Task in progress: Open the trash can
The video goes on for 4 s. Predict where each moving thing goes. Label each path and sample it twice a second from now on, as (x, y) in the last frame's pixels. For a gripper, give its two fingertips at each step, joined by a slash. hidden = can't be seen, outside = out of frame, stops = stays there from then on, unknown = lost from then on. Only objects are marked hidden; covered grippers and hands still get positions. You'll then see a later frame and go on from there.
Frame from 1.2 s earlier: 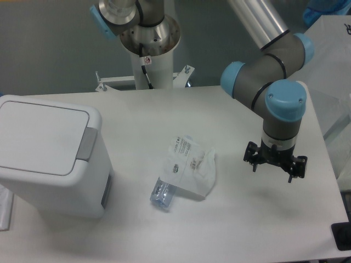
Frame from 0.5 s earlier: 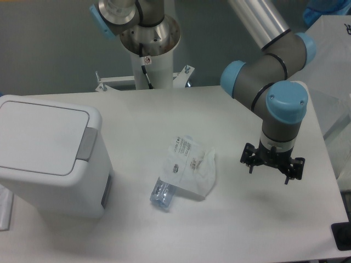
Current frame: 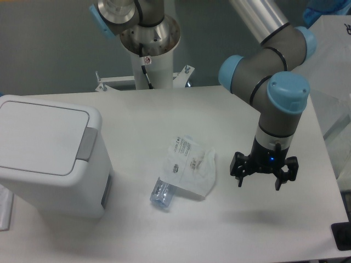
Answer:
white trash can lid: (41, 138) (41, 138) (41, 138) (41, 138) (41, 138) (41, 138) (16, 112) (3, 110) (3, 115)
gripper: (277, 187)/(242, 185) (263, 184)/(226, 181) (229, 177)/(189, 174) (155, 164)/(113, 156) (136, 154)/(95, 144) (129, 158)/(89, 148) (130, 159)/(90, 149) (133, 158)/(91, 148) (215, 173)/(175, 166)

